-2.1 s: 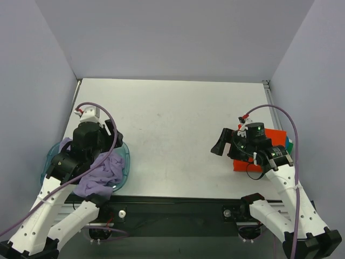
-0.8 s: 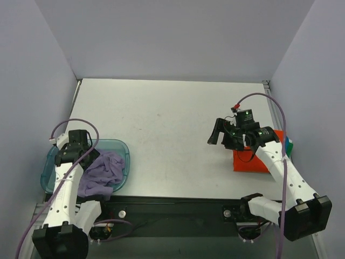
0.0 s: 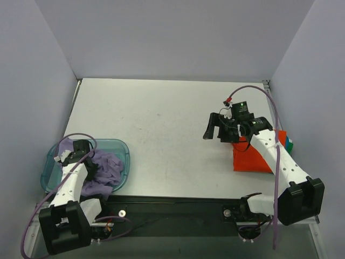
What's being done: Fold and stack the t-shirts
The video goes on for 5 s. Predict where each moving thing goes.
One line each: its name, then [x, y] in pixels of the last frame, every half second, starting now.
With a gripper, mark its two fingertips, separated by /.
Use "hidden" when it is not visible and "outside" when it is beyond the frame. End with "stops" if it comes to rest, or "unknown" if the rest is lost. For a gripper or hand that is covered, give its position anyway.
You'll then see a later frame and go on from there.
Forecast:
purple t-shirt: [93, 169] [97, 165] [97, 135] [127, 128] [174, 137] [181, 139] [181, 139] [181, 139] [181, 139] [175, 138] [150, 131]
robot's left gripper: [92, 177]/[93, 175] [94, 153]/[94, 153] [87, 121]/[87, 121] [110, 79]/[110, 79] [157, 117]/[166, 114] [154, 147]/[164, 145] [174, 135]/[184, 134] [182, 136]/[192, 137] [182, 138]/[192, 139] [175, 137]/[175, 137] [127, 103]/[133, 102]
robot's right gripper: [204, 137]/[221, 140] [203, 135]/[220, 137] [204, 134]/[222, 135] [210, 130]/[228, 132] [214, 132]/[233, 136] [211, 147]/[229, 151] [213, 151]/[231, 156] [213, 149]/[227, 154] [210, 149]/[224, 154] [209, 145]/[223, 151] [208, 141]/[222, 147]

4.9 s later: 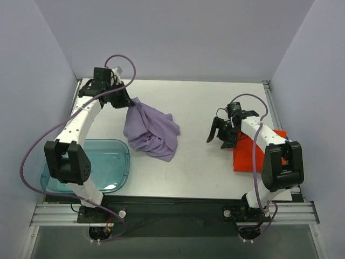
purple t-shirt: [150, 131] [147, 134] [147, 134] [147, 134] [147, 134] [147, 134] [146, 133] [143, 130] [141, 124] [143, 117] [168, 118]
robot's left gripper: [134, 105]/[134, 104] [134, 112]/[143, 110] [163, 147]/[172, 147] [162, 149]/[171, 149] [166, 147]/[169, 147] [166, 144]/[166, 144] [166, 137]/[166, 137] [128, 101]/[128, 101] [110, 107]/[110, 107] [107, 90]/[107, 90] [101, 99]/[101, 99]
robot's right gripper: [208, 141]/[222, 147] [207, 142]/[221, 148] [207, 145]/[221, 151] [208, 145]/[222, 151] [208, 145]/[222, 151] [208, 145]/[222, 151] [205, 147]/[219, 153] [177, 140]/[190, 145] [160, 138]/[168, 141] [179, 111]/[181, 112] [204, 134]/[211, 134]

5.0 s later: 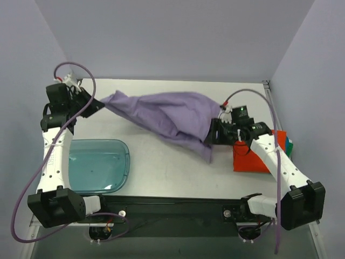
purple t-shirt: [170, 118] [179, 145] [180, 146] [180, 146] [180, 146] [182, 132] [174, 112] [172, 106] [178, 114] [165, 90] [153, 96]
robot's left gripper: [104, 104]/[104, 104] [113, 124]/[113, 124] [113, 126]/[113, 126] [112, 126]/[112, 126] [111, 126]/[111, 126] [113, 99]/[113, 99] [98, 70]/[98, 70] [53, 57]/[53, 57] [106, 42]/[106, 42] [73, 27]/[73, 27] [0, 30]/[0, 30]
robot's right gripper: [205, 141]/[214, 142] [208, 123]/[219, 125] [214, 132]/[223, 134] [217, 130]/[226, 132] [220, 130]/[222, 131] [226, 108]/[228, 108] [245, 88]/[247, 89] [290, 77]/[293, 78] [259, 72]/[261, 72] [285, 58]/[287, 59] [324, 51]/[327, 52]

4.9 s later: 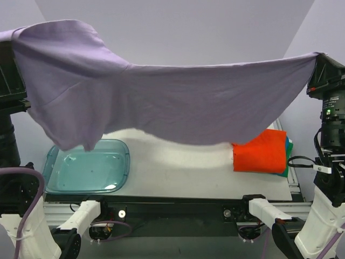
purple t-shirt: [151, 92] [166, 128] [168, 150] [167, 148] [167, 148] [167, 148] [170, 146] [172, 144] [175, 143] [177, 142] [177, 141]
robot's left gripper: [4, 31]/[4, 31] [83, 18]/[83, 18] [127, 75]/[133, 72] [129, 80]/[136, 76] [128, 106]/[135, 103] [127, 122]/[134, 118] [134, 113]/[142, 110] [143, 110]/[150, 106] [149, 104]/[155, 100] [147, 89]/[154, 85] [143, 111]/[150, 107]
robot's right gripper: [322, 52]/[326, 53] [276, 55]/[278, 56] [226, 85]/[242, 90] [213, 93]/[229, 99] [196, 114]/[211, 118] [194, 124]/[210, 128] [205, 122]/[219, 128] [215, 121]/[229, 128] [219, 116]/[233, 124] [209, 112]/[223, 119] [201, 116]/[216, 122]

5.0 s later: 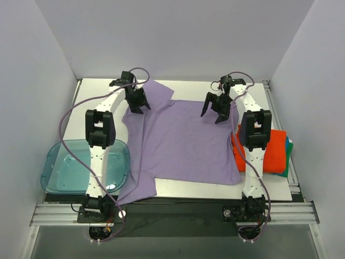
purple t-shirt: [177, 141] [177, 139] [177, 134] [177, 133] [177, 133] [176, 131] [175, 128] [177, 125] [177, 125] [177, 122] [179, 117]
robot's left gripper: [143, 113]/[150, 109] [138, 110]/[145, 106] [144, 100]/[150, 96] [142, 94]/[148, 89] [138, 123]/[146, 118] [134, 122]/[142, 119] [136, 112]/[144, 109] [143, 105]/[150, 102] [139, 112]/[148, 108] [138, 121]/[147, 118] [143, 106]/[151, 103]
robot's right gripper: [202, 116]/[216, 123] [208, 116]/[221, 124] [213, 110]/[225, 119] [210, 106]/[222, 115] [192, 118]/[206, 124] [198, 122]/[212, 129] [204, 117]/[216, 125] [207, 111]/[218, 120] [199, 118]/[212, 126] [198, 126]/[212, 132] [201, 114]/[213, 122]

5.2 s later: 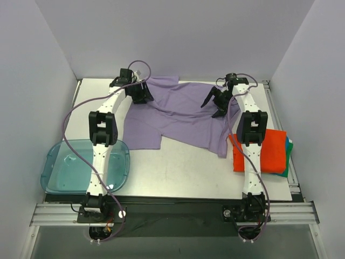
robot's left gripper: [146, 102]/[153, 99] [144, 102]/[152, 99] [140, 118]/[148, 114] [142, 110]/[149, 105] [143, 105]/[150, 101] [117, 110]/[123, 107] [117, 126]/[123, 125] [117, 128]/[121, 127] [121, 127]/[121, 127] [123, 128]/[123, 128] [125, 130]/[125, 130]
robot's right gripper: [201, 107]/[212, 117] [198, 109]/[209, 118] [197, 124]/[210, 131] [198, 118]/[210, 126] [197, 110]/[208, 119] [196, 110]/[206, 119] [196, 110]/[206, 120] [196, 110]/[206, 120] [196, 111]/[206, 120] [202, 118]/[215, 125] [200, 142]/[213, 144]

